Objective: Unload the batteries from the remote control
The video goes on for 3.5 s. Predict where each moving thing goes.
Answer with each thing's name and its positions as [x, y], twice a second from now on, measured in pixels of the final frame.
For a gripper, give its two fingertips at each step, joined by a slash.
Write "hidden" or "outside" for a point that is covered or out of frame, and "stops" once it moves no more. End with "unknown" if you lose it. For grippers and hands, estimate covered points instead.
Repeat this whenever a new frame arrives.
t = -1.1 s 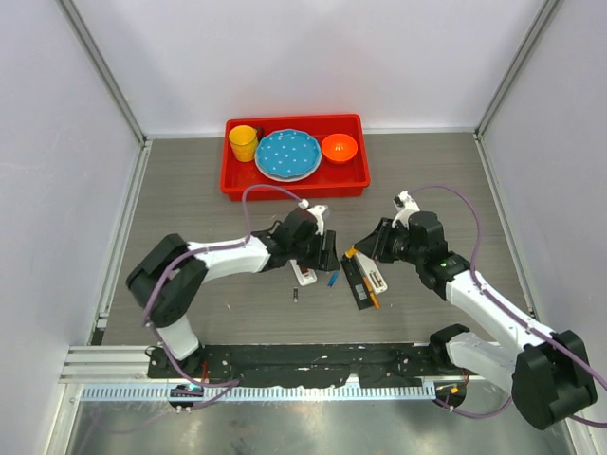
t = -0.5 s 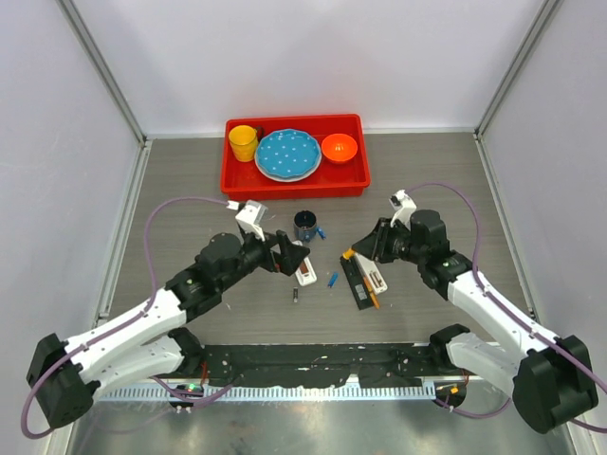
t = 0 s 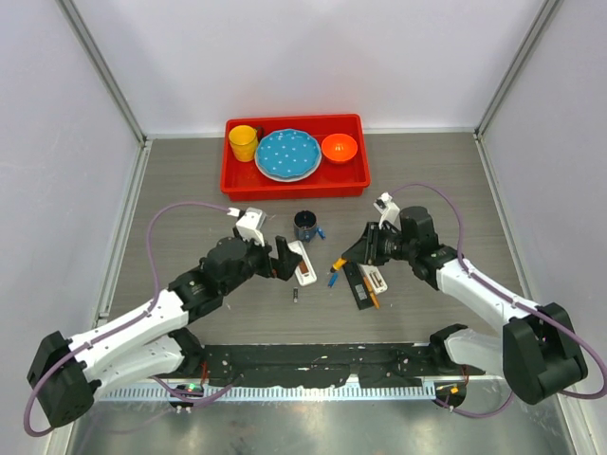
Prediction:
orange-handled screwdriver: [332, 270] [328, 285] [323, 282] stops
robot's left gripper: [272, 247]/[301, 255] [275, 251]/[304, 259] [274, 249]/[302, 256] [276, 248]/[304, 254] [278, 253]/[307, 257] [251, 247]/[282, 244] [219, 240]/[253, 233] [207, 232]/[240, 225]
robot's right gripper: [343, 257]/[347, 256] [335, 272]/[338, 272] [327, 270]/[336, 270] [322, 258]/[341, 258] [325, 253]/[346, 253] [341, 243]/[368, 242] [373, 232]/[404, 234] [403, 232]/[436, 240]

